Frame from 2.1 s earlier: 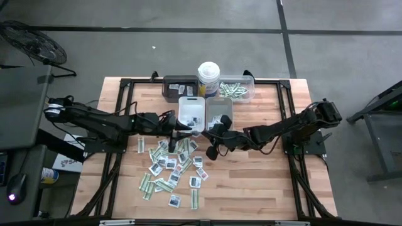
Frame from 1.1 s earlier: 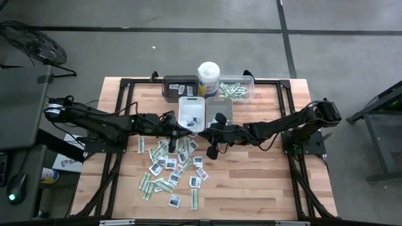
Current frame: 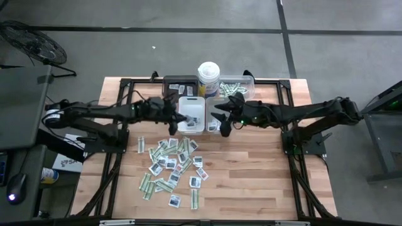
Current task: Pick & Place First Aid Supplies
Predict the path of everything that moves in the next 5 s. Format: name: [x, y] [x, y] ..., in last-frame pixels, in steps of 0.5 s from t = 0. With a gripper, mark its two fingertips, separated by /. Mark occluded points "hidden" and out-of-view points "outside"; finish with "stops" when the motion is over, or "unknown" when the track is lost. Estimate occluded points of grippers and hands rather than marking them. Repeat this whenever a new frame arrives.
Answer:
white alcohol wipe packet: [189, 119] [182, 117] [180, 117] [182, 119] [187, 123] stops
robot's left gripper: [187, 118]/[187, 118] [179, 116]/[179, 116] [178, 116]/[178, 116] [178, 116]/[177, 117] [178, 114]/[178, 117] [173, 132]/[172, 135] [156, 144]/[156, 148] [142, 146]/[142, 150] [141, 147]/[139, 155] stops
robot's right gripper: [211, 114]/[214, 108] [212, 113]/[215, 108] [211, 114]/[215, 109] [211, 113]/[215, 109] [211, 114]/[215, 110] [214, 125]/[217, 120] [217, 137]/[218, 131] stops

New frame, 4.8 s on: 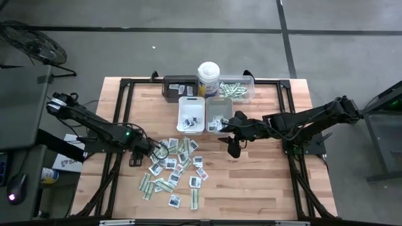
green wrapped bandage strip: hidden hidden hidden hidden [180, 131] [192, 125] [200, 122] [199, 121] [200, 121] [200, 121] [207, 115]
robot's left gripper: [142, 148]/[141, 155] [139, 149]/[139, 154] [140, 153]/[140, 153] [158, 150]/[158, 150] [180, 136]/[180, 136] [190, 132]/[190, 132] [196, 126]/[196, 126] [196, 126]/[196, 126] [196, 126]/[196, 126] [197, 125]/[196, 126] [186, 113]/[184, 117]
robot's right gripper: [218, 139]/[220, 132] [218, 139]/[220, 132] [218, 139]/[220, 132] [218, 134]/[221, 128] [212, 129]/[215, 126] [208, 126]/[211, 123] [202, 125]/[205, 121] [202, 120]/[205, 118] [203, 119]/[204, 118] [204, 118]/[204, 118] [209, 112]/[209, 112]

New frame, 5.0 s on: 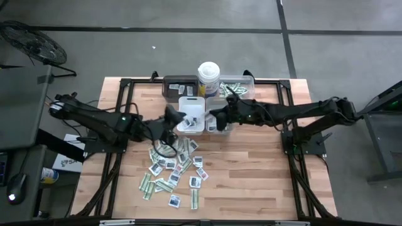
green wrapped bandage strip: [207, 115] [237, 96] [239, 94] stops
robot's left gripper: [186, 113]/[184, 117] [165, 112]/[164, 118] [159, 116]/[160, 123] [155, 115]/[157, 122] [156, 115]/[157, 122] [156, 115]/[157, 122] [156, 116]/[157, 122] [157, 123]/[158, 130] [155, 140]/[155, 145] [153, 144]/[154, 148] [153, 147]/[154, 152]
robot's right gripper: [209, 112]/[209, 112] [236, 100]/[236, 100] [238, 93]/[238, 93] [241, 83]/[241, 83] [236, 83]/[236, 83] [235, 83]/[237, 84] [244, 72]/[246, 74] [237, 77]/[239, 76] [225, 98]/[226, 96] [222, 106]/[223, 104] [220, 115]/[221, 112]

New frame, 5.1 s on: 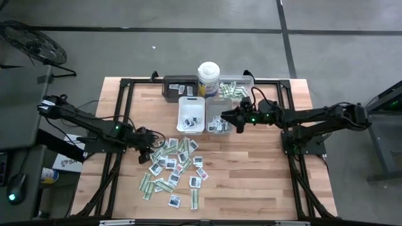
green wrapped bandage strip: [160, 149] [160, 149] [160, 149] [160, 150] [162, 150] [163, 151] [164, 151] [168, 147] [177, 133] [182, 122] [182, 121]
robot's left gripper: [153, 147]/[154, 152] [156, 145]/[157, 150] [156, 144]/[158, 148] [158, 148]/[159, 151] [161, 149]/[163, 151] [162, 149]/[162, 149] [162, 151]/[162, 151] [164, 147]/[164, 147] [175, 132]/[175, 132] [178, 119]/[178, 119] [178, 120]/[178, 120]
robot's right gripper: [220, 116]/[221, 113] [220, 118]/[221, 115] [220, 118]/[221, 115] [220, 118]/[221, 115] [220, 119]/[221, 116] [220, 119]/[221, 116] [220, 120]/[222, 117] [220, 119]/[222, 117] [220, 119]/[221, 116] [211, 118]/[212, 114] [185, 114]/[187, 106]

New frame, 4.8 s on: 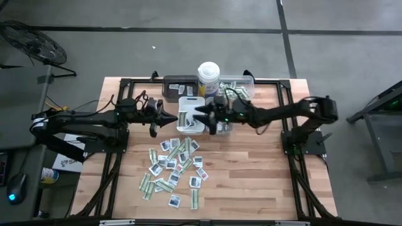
green wrapped bandage strip: [182, 121] [182, 122] [180, 124] [181, 123] [186, 110] [213, 97] [238, 90] stops
robot's left gripper: [178, 119]/[178, 119] [178, 121]/[178, 121] [177, 123]/[177, 123] [177, 126]/[177, 126] [176, 129]/[176, 129] [173, 127]/[173, 127] [170, 125]/[170, 125] [170, 121]/[170, 121] stops
robot's right gripper: [194, 116]/[195, 109] [179, 118]/[180, 111] [180, 117]/[180, 112] [179, 112]/[179, 112] [180, 104]/[180, 104] [213, 77]/[213, 77] [246, 81]/[246, 81] [247, 80]/[247, 80] [236, 74]/[236, 74] [238, 79]/[238, 79] [238, 81]/[240, 80]

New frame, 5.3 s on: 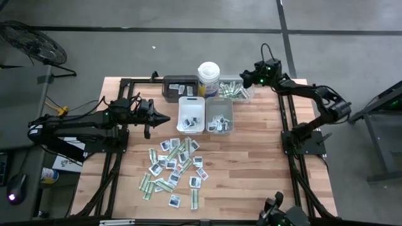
green wrapped bandage strip: [153, 156] [153, 156] [153, 156] [153, 156] [153, 156] [153, 156] [154, 156] [161, 148] [178, 120] [196, 100] [207, 94]
robot's left gripper: [170, 119]/[170, 119] [169, 130]/[169, 130] [156, 148]/[156, 148] [151, 152]/[150, 153] [153, 146]/[152, 153] [151, 148]/[150, 153] [150, 152]/[150, 152] [161, 145]/[161, 145] [175, 112]/[175, 112] [192, 93]/[192, 93] [203, 88]/[203, 88]
robot's right gripper: [239, 75]/[242, 74] [235, 83]/[237, 81] [227, 109]/[229, 106] [226, 117]/[228, 114] [226, 117]/[228, 114] [227, 117]/[229, 114] [227, 117]/[229, 114] [227, 117]/[229, 114] [224, 113]/[226, 109] [221, 102]/[224, 95] [216, 102]/[218, 94]

